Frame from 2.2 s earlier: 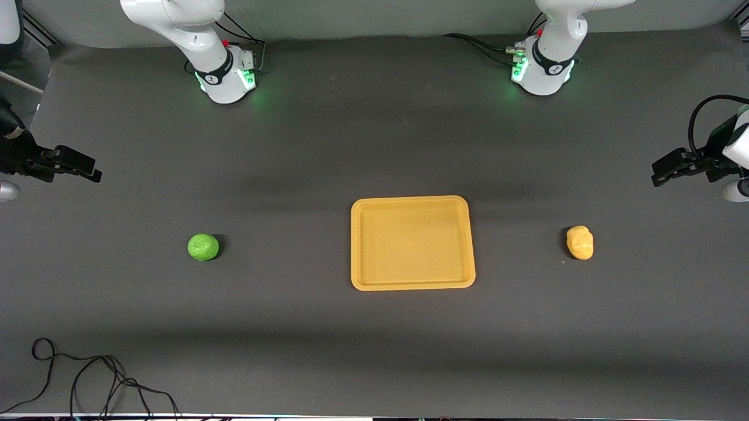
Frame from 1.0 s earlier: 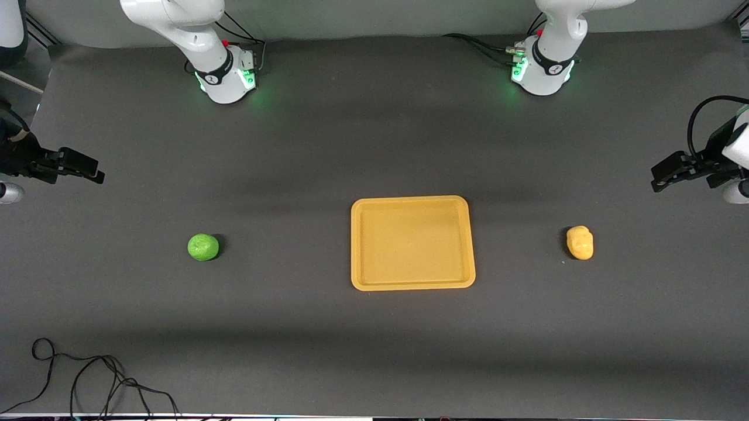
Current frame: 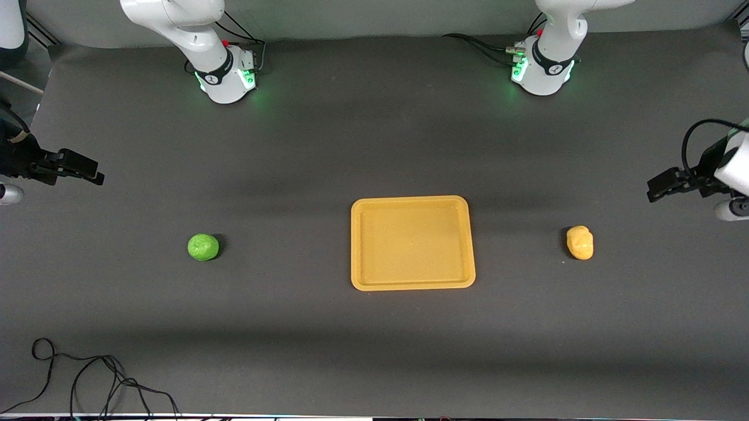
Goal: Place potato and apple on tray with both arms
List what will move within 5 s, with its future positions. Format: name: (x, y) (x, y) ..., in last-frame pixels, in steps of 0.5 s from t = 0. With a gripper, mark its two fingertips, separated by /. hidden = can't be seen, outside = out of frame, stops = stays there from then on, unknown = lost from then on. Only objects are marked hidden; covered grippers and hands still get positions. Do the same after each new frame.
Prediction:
yellow potato: (579, 242) (579, 242) (579, 242) (579, 242) (579, 242) (580, 243) (574, 242) (558, 238) (466, 224) (455, 226) (447, 228)
robot's left gripper: (652, 198)/(700, 193) (614, 230)/(654, 226) (584, 243)/(618, 241) (570, 249)/(602, 247) (568, 247)/(598, 244) (572, 247)/(592, 245) (578, 247)/(599, 245) (546, 241)/(570, 241) (461, 228)/(483, 225) (440, 235)/(458, 231) (436, 236)/(462, 230)

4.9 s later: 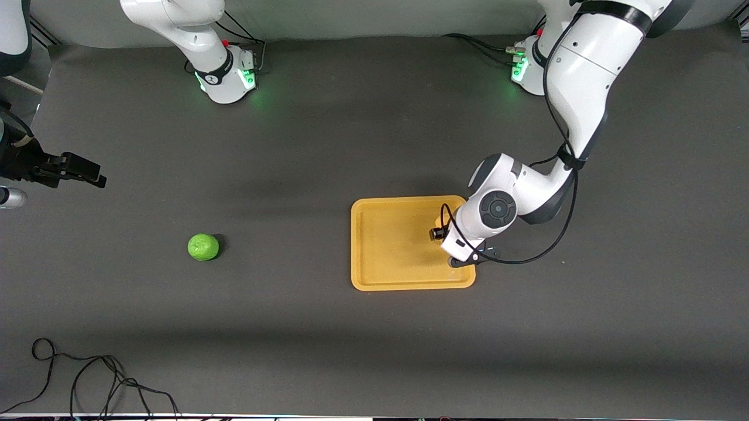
green apple: (202, 247) (202, 247) (202, 247) (202, 247) (201, 247) (194, 248) (187, 249) (238, 241) (305, 231) (388, 216) (404, 228)
robot's left gripper: (438, 236)/(460, 231) (438, 240)/(469, 233) (495, 246)/(534, 241) (591, 235)/(636, 232) (616, 214)/(662, 209) (658, 211)/(705, 202) (658, 209)/(704, 201) stops
robot's right gripper: (60, 183)/(103, 184) (67, 190)/(109, 190) (115, 217)/(153, 216) (161, 246)/(194, 245) (179, 254)/(210, 253) (186, 249)/(216, 248) (175, 250)/(200, 248) (147, 247)/(179, 245) (278, 227)/(310, 230) (377, 211)/(406, 216) (390, 230)/(415, 234)

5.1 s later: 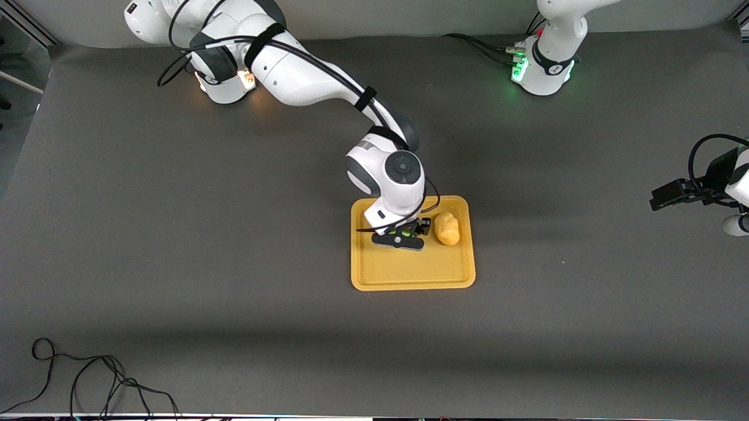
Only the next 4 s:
robot's right gripper: (389, 232)/(414, 236) (388, 237)/(412, 241) (383, 240)/(414, 244) (364, 217)/(401, 223) (241, 213)/(286, 215) (102, 188)/(148, 187) (45, 185)/(89, 185) stops

